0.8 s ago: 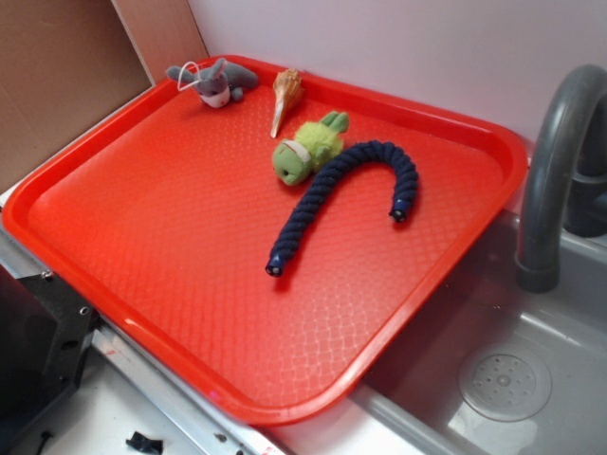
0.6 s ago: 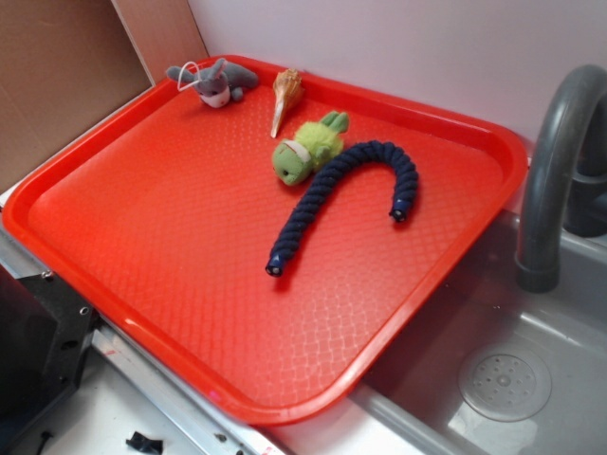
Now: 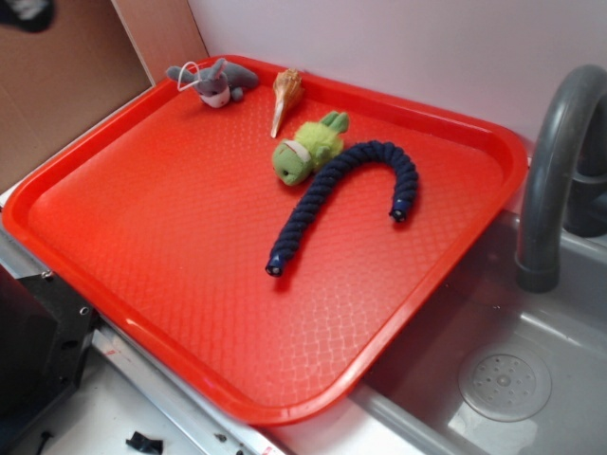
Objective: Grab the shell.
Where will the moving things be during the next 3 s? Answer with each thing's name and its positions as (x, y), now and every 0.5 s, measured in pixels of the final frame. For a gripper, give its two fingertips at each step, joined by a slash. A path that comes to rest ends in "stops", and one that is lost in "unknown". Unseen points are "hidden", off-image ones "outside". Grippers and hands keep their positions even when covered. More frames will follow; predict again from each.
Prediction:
tan spiral seashell: (285, 97) (285, 97) (285, 97) (286, 97) (286, 98) (248, 76) (169, 16)
robot's right gripper: outside/(47, 8) (103, 3)/(169, 2) (210, 47)/(269, 50) (259, 83)/(314, 92) (274, 90)/(315, 97) (248, 64)/(292, 74) (176, 7)/(223, 9)

